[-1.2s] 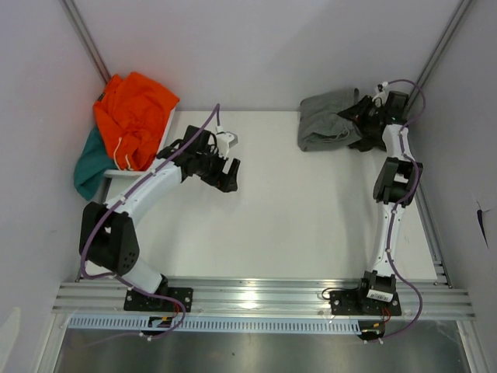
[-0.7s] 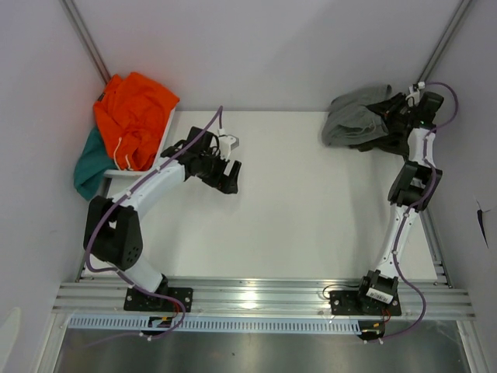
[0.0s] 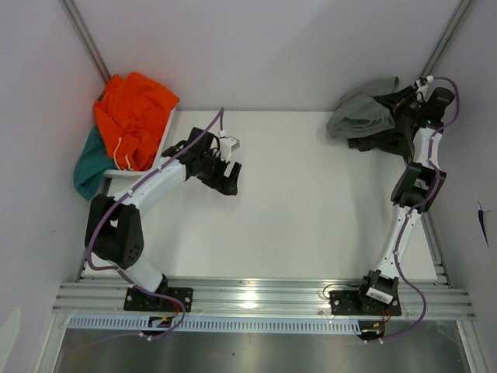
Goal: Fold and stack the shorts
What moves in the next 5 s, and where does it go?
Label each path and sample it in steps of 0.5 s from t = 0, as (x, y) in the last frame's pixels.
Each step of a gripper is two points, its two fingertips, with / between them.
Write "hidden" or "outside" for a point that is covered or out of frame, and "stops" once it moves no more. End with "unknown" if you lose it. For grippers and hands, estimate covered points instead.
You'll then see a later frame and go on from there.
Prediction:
grey shorts: (362, 111) (367, 115) (369, 118) (373, 126) (377, 126) (383, 122) (382, 123) stops
robot's left gripper: (218, 183)/(236, 193) (218, 183)/(236, 193) (218, 184)/(236, 194) (219, 186)/(236, 196) (220, 187)/(237, 197) (220, 190)/(237, 200) (220, 192)/(237, 201) stops
robot's right gripper: (375, 99)/(375, 101) (381, 102)/(381, 104) (383, 105)/(383, 107) (388, 120)/(389, 122) (392, 126)/(393, 129) (398, 115)/(400, 117) (398, 116)/(400, 118) (389, 119)/(401, 130) (410, 97)/(426, 109) (407, 106)/(408, 106) (388, 125)/(388, 125)

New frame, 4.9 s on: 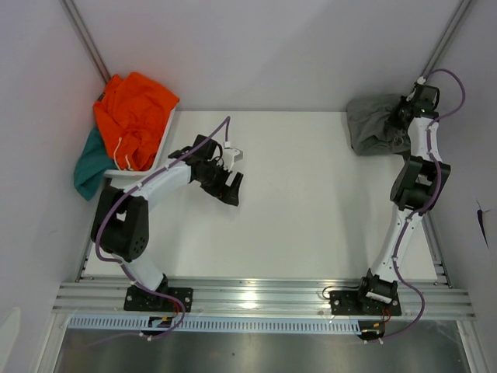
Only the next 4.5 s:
robot's left gripper: (221, 194)/(238, 204) (221, 194)/(237, 204) (221, 194)/(237, 204) (221, 194)/(237, 204) (221, 194)/(237, 204) (221, 194)/(237, 204) (221, 194)/(237, 204) (209, 172)/(227, 185) (174, 172)/(199, 184) (165, 189)/(192, 195)
robot's right gripper: (387, 122)/(387, 122) (392, 131)/(392, 131) (391, 123)/(391, 123) (400, 122)/(400, 122) (408, 133)/(408, 133) (408, 137)/(408, 137) (402, 122)/(403, 123) (384, 118)/(407, 126) (348, 167)/(371, 171) (348, 174)/(372, 179)

